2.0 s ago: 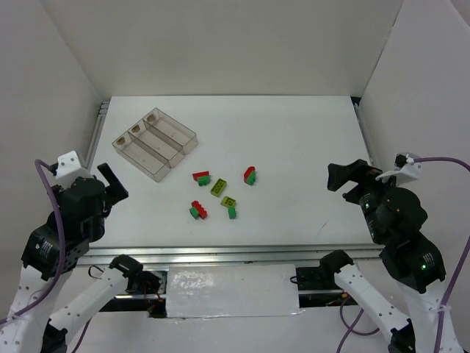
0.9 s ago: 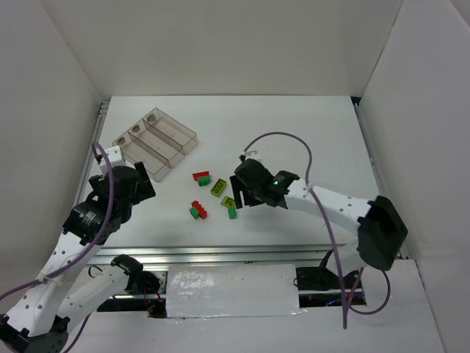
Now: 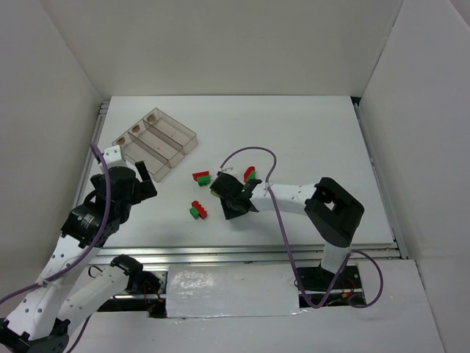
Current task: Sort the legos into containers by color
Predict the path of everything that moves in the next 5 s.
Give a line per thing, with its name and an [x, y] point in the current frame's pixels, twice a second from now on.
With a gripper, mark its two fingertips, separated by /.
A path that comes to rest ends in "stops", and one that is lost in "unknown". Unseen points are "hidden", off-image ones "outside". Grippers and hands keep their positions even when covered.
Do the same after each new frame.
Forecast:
robot's left gripper: [122, 189]/[150, 180] [118, 189]/[145, 180] [117, 188]/[145, 179] [123, 187]/[150, 179] [128, 186]/[154, 180] [181, 181]/[205, 178] [189, 171]/[212, 167] [187, 166]/[210, 163] [186, 172]/[207, 178] [195, 166]/[212, 177] [196, 170]/[212, 181]
robot's right gripper: [228, 215]/[234, 213] [206, 190]/[213, 187] [179, 138]/[185, 136] [180, 132]/[187, 130] [179, 135]/[200, 130] [250, 139]/[276, 143] [257, 177]/[283, 178] [248, 179]/[271, 182] [242, 185]/[265, 187] [238, 192]/[261, 192] [237, 195]/[259, 194]

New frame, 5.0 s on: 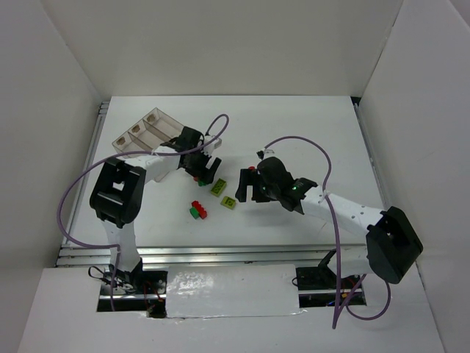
green square lego brick: [203, 181] [199, 180] [202, 168] [221, 160] [228, 168] hidden [234, 166] [237, 180] [238, 186] stops
long red lego brick: [199, 176] [193, 177] [196, 167] [215, 164] [222, 172] [221, 175] [227, 175] [231, 189] [231, 193] stops
robot's left gripper: [196, 170]/[212, 181] [197, 174]/[206, 180] [198, 158]/[208, 163] [214, 154]/[226, 150] [219, 163]/[229, 157] [218, 166]/[229, 160] [210, 161]/[232, 155] [219, 181]/[230, 199] [235, 193]/[239, 203] stops
robot's right gripper: [237, 195]/[259, 194] [236, 196]/[258, 195] [234, 195]/[256, 194] [225, 181]/[241, 178] [221, 176]/[234, 172] [220, 170]/[225, 169] [226, 172]/[231, 170] [236, 186]/[236, 180] [236, 195]/[235, 187] [236, 197]/[234, 183] [241, 190]/[240, 180]

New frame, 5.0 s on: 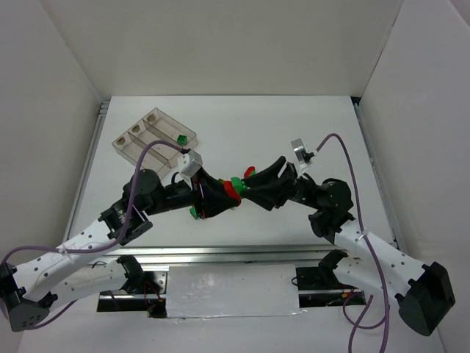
green square lego brick: [239, 185] [243, 180] [198, 126] [176, 128] hidden [167, 128] hidden hidden hidden [167, 128] [167, 128]
long red lego brick: [232, 193] [231, 191] [174, 177] [150, 171] hidden hidden [158, 149] stops
robot's left gripper: [236, 192]/[239, 201] [235, 190]/[239, 198] [173, 174]/[183, 173] [144, 176]/[156, 173] [148, 171]/[159, 167] [154, 151]/[163, 146] [155, 144]/[169, 135] [150, 142]/[170, 130] [146, 186]/[169, 176] [151, 195]/[173, 187] [173, 196]/[189, 190]
robot's right gripper: [241, 190]/[240, 180] [240, 187]/[240, 179] [213, 135]/[218, 133] [175, 131]/[182, 132] [172, 135]/[187, 137] [220, 136]/[237, 141] [233, 165]/[249, 166] [199, 185]/[219, 179] [192, 216]/[211, 205] [194, 215]/[204, 209] [201, 211]/[210, 204]

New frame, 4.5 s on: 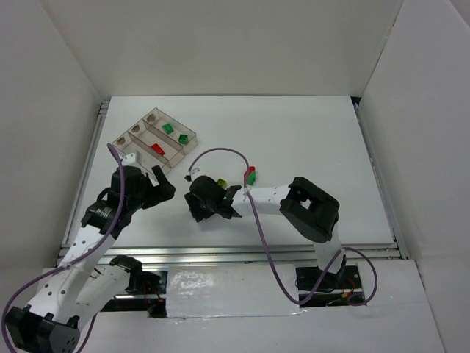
green square lego brick: hidden hidden [201, 196] hidden hidden [206, 191] [211, 197] [211, 199] hidden hidden [171, 132]
long red lego brick: hidden hidden [207, 193] [207, 190] [207, 188] [210, 186] [215, 191] [218, 191] [227, 185] [235, 178] [236, 180]
robot's left gripper: [151, 196]/[174, 188] [176, 196]/[191, 190] [193, 193]/[202, 189] [198, 187]/[204, 185] [200, 189]/[204, 188] [205, 190]/[209, 191] [209, 193]/[212, 196] [211, 195]/[212, 198] [202, 187]/[207, 188] [170, 142]/[178, 137] [164, 126]/[176, 120]
robot's right gripper: [194, 215]/[204, 209] [200, 209]/[209, 202] [200, 202]/[209, 196] [198, 198]/[209, 193] [198, 195]/[208, 190] [221, 190]/[231, 183] [222, 199]/[221, 190] [217, 196]/[217, 192] [234, 178]/[235, 175] [237, 177]/[242, 177] [237, 183]/[242, 181]

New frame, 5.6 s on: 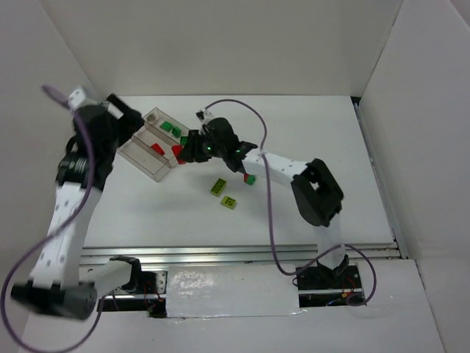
long red lego brick: [178, 154] [161, 144] [173, 154] hidden [173, 154] hidden [173, 154] stops
long lime lego brick: [218, 187] [218, 187] [218, 187] [218, 187] [215, 185] [205, 180] [157, 152] [138, 153] [141, 157] stops
robot's left gripper: [119, 131]/[140, 114] [120, 176]/[146, 167] [127, 183]/[152, 177] [195, 182]/[218, 184] [212, 176]/[232, 181] [208, 183]/[217, 185] [130, 141]/[139, 136] [121, 156]/[139, 143] [180, 144]/[203, 141] [220, 194]/[242, 203] [218, 199]/[237, 207]
robot's right gripper: [178, 157]/[185, 156] [157, 145]/[164, 144] [168, 150]/[188, 148] [252, 155]/[275, 160] [268, 177]/[291, 180] [265, 180]/[287, 182] [259, 182]/[281, 183] [254, 185]/[274, 184] [257, 183]/[278, 182] [268, 181]/[290, 182] [267, 183]/[289, 183]

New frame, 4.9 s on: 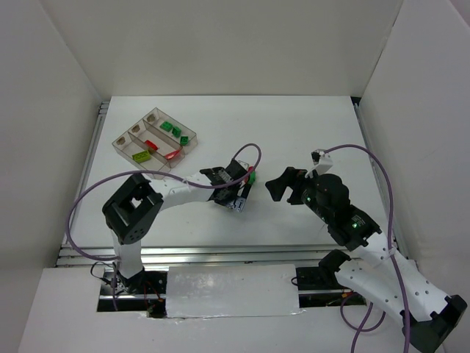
curved red lego brick: [249, 174] [249, 174] [249, 174] [249, 174] [248, 174] [248, 175] hidden [225, 193] [226, 191] [227, 191] [231, 196]
small green lego brick: [251, 178] [251, 178] [251, 178] [251, 178] [251, 178] [250, 179] hidden hidden hidden [232, 195] [236, 201]
robot's left gripper: [217, 199]/[237, 207] [213, 195]/[225, 199] [142, 150]/[154, 143] [135, 159]/[156, 148] [177, 164]/[201, 159] [174, 184]/[198, 182] [186, 183]/[208, 179] [218, 186]/[233, 183] [228, 188]/[234, 187] [232, 184]/[236, 187] [236, 192]/[237, 197]
robot's right gripper: [267, 182]/[289, 183] [268, 183]/[290, 183] [259, 185]/[281, 185] [256, 184]/[278, 185] [241, 170]/[264, 175] [242, 178]/[253, 180] [231, 201]/[242, 196] [221, 200]/[229, 192] [219, 197]/[233, 186] [236, 205]/[243, 189] [235, 204]/[236, 192]

